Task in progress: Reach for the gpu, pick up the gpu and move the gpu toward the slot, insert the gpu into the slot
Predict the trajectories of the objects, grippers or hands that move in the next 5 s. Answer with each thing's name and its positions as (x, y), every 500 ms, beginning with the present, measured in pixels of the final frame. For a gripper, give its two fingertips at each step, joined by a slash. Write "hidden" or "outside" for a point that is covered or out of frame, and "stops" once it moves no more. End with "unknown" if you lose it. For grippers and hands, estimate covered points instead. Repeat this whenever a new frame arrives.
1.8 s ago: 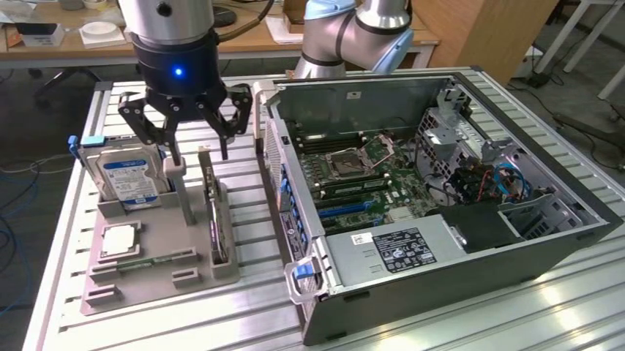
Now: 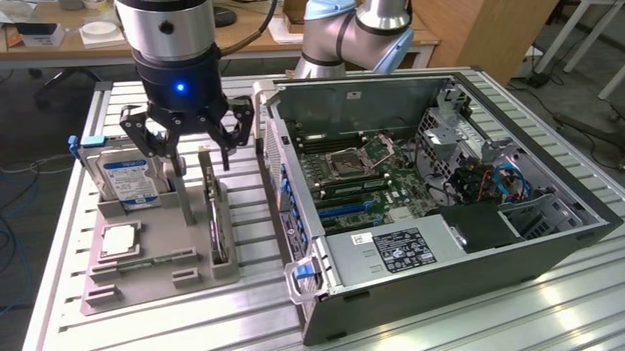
gripper: (224, 169)/(182, 174) (225, 172)/(183, 177) (225, 175)/(183, 181) (225, 180)/(184, 186) (225, 184)/(185, 189) (226, 188)/(185, 194) (226, 192)/(187, 198) (227, 197)/(188, 203) (228, 201)/(189, 207) (228, 206)/(190, 212) (229, 210)/(191, 216)

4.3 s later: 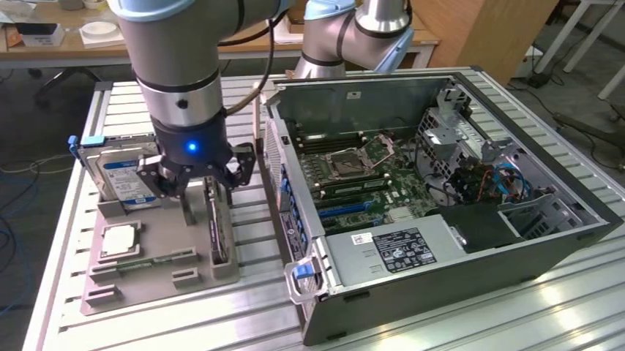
gripper: (228, 204)/(189, 210) (229, 208)/(190, 214) (229, 212)/(192, 219) (230, 217)/(193, 223) (231, 220)/(194, 227) (233, 221)/(196, 227) (233, 221)/(196, 227) (233, 221)/(196, 227) (230, 222)/(200, 227) (226, 223)/(204, 227) (223, 224)/(208, 227)

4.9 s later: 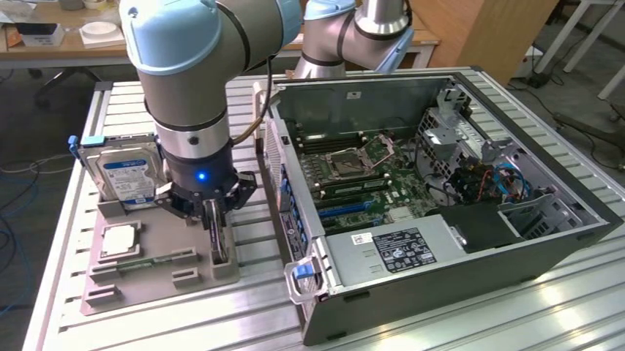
graphics card: (215, 212) (215, 212) (215, 212) (215, 212) (215, 212) (215, 212) (214, 210) (213, 205) (212, 201) (211, 197) (210, 192)
gripper: (223, 224)/(207, 227) (223, 224)/(208, 227) (222, 224)/(208, 227) (220, 225)/(210, 227) (220, 225)/(210, 227) (221, 225)/(210, 227) (220, 222)/(209, 224) (219, 218)/(208, 220) (218, 214)/(207, 215) (218, 209)/(206, 211) (217, 206)/(205, 208)

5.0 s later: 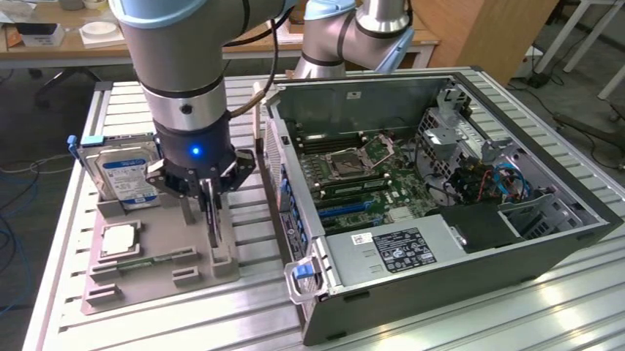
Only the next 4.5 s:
graphics card: (210, 192) (209, 188) (208, 184) (207, 179) (206, 175) (205, 170) (204, 170) (204, 169) (202, 158) (201, 151)
gripper: (217, 206)/(205, 208) (216, 202)/(205, 204) (216, 199)/(204, 201) (215, 194)/(203, 196) (214, 188)/(202, 190) (213, 186)/(201, 187) (213, 187)/(201, 189) (213, 184)/(200, 186) (211, 175)/(198, 177) (209, 165)/(196, 166)

